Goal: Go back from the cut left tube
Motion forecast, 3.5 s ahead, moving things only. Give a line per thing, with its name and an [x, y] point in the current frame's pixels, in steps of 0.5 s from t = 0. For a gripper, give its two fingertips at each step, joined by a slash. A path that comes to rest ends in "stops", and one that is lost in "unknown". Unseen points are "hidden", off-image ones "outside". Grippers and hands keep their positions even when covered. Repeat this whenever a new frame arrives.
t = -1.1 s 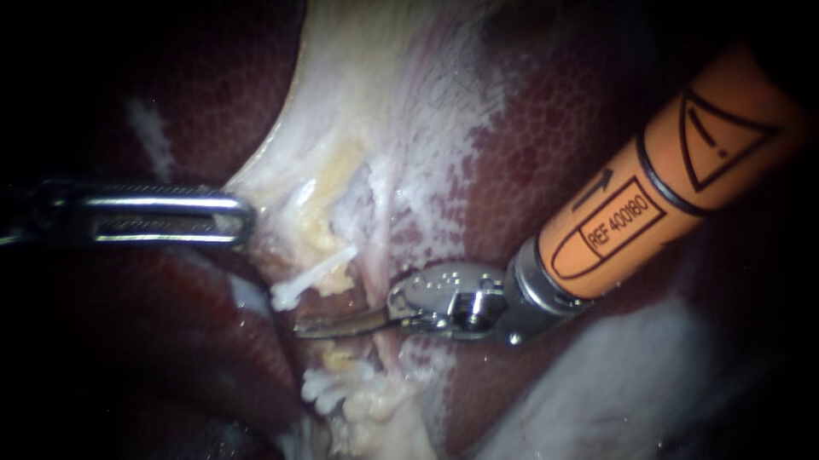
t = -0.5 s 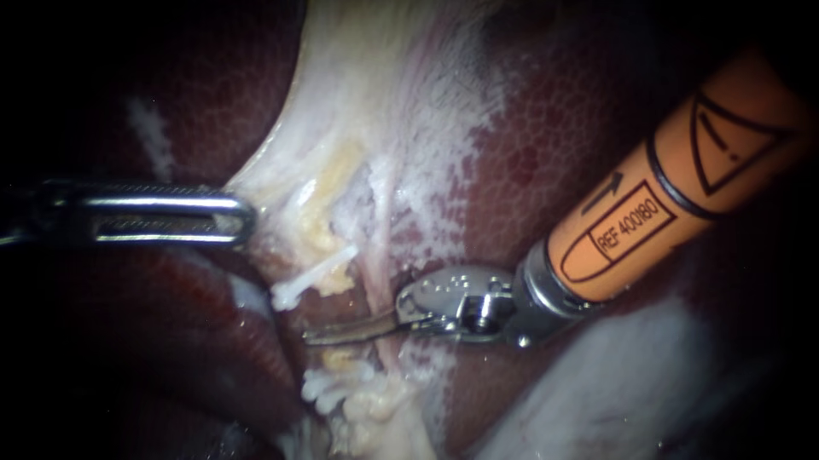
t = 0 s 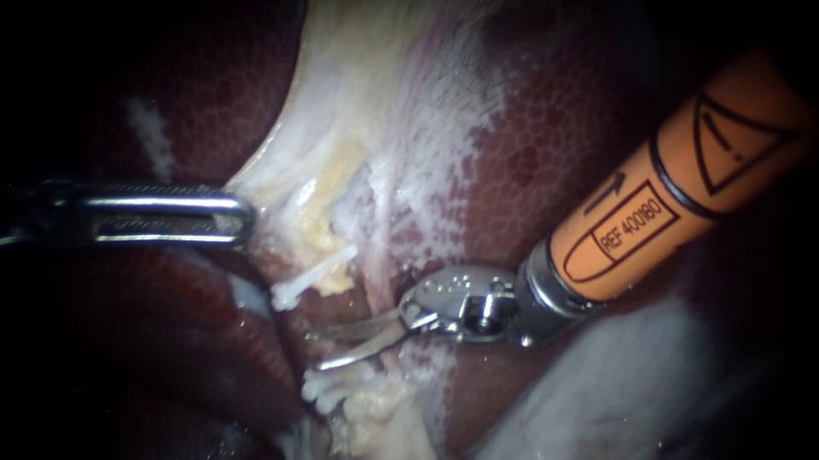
pale gallbladder with clipped duct: [348, 133] [348, 133] [348, 133] [348, 133] [351, 131] [359, 128] [369, 127] [379, 127]
left gripper (forceps): [252, 211]/[247, 230] [252, 211]/[247, 230] [254, 209]/[248, 229] [255, 208]/[250, 227] [259, 206]/[254, 224] [270, 205]/[266, 222] [294, 210]/[290, 226] [319, 214]/[314, 231]
right gripper (scissors): [306, 331]/[319, 367] [331, 339]/[346, 372] [392, 287]/[406, 339] [453, 236]/[466, 306] [489, 209]/[502, 290] [489, 215]/[503, 297] stops

